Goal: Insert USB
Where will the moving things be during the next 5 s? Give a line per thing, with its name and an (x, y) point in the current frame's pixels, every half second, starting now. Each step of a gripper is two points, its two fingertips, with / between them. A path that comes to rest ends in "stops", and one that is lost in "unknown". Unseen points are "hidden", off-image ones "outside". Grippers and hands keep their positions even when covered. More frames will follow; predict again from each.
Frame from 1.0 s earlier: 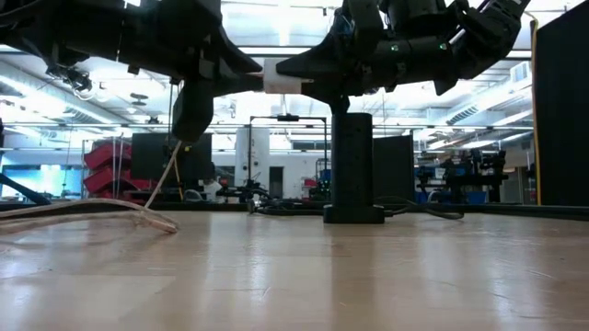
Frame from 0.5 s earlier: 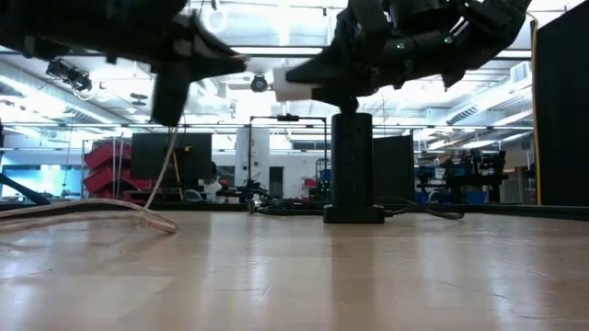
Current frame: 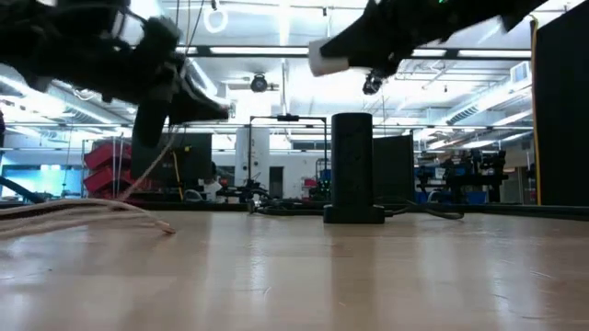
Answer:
white USB power adapter: (329, 57) (368, 106) (407, 154) (446, 203) stops
pink braided USB cable: (100, 209) (99, 215) (97, 220) (96, 226) stops
robot's left gripper: (228, 114)/(228, 114) (220, 171)/(220, 171) (222, 201)/(222, 201) (230, 195)/(230, 195) (228, 197)/(228, 197) (232, 189)/(235, 190) (204, 82)/(204, 81) (159, 75)/(159, 75) (161, 96)/(161, 96) stops
robot's right gripper: (320, 56)/(321, 61) (376, 89)/(382, 89) (422, 168)/(428, 168) (438, 203)/(444, 203) (418, 180)/(432, 183) (404, 135)/(413, 145) (425, 66)/(425, 70) (450, 85)/(450, 85) (454, 107)/(454, 107) (451, 110)/(451, 110) (450, 109)/(450, 109)

